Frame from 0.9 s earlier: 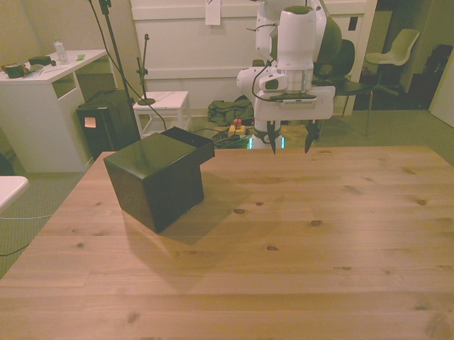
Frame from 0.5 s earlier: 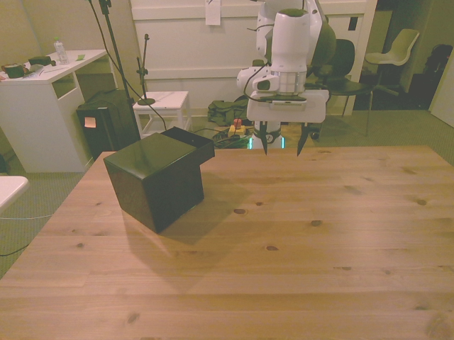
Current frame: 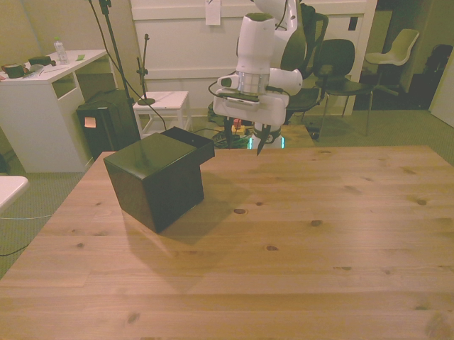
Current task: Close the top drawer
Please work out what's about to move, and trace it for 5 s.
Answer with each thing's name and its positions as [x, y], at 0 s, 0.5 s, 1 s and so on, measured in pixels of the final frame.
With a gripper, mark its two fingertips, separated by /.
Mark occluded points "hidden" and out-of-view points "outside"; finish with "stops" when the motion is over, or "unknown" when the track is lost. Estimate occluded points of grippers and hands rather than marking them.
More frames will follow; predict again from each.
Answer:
black top drawer: [175, 151] [175, 151] [175, 151] [175, 151] [173, 151] [171, 152] [167, 153] [163, 155] [158, 156] [154, 159] [151, 160]
gripper: [233, 146]/[258, 152] [203, 136]/[226, 144] [198, 138]/[220, 147] [199, 139]/[215, 146] [196, 141]/[203, 144] [194, 141]/[194, 141] [185, 139]/[185, 139] [175, 136]/[175, 136] [171, 137]/[171, 137] [164, 138]/[164, 138] [160, 137]/[160, 137]

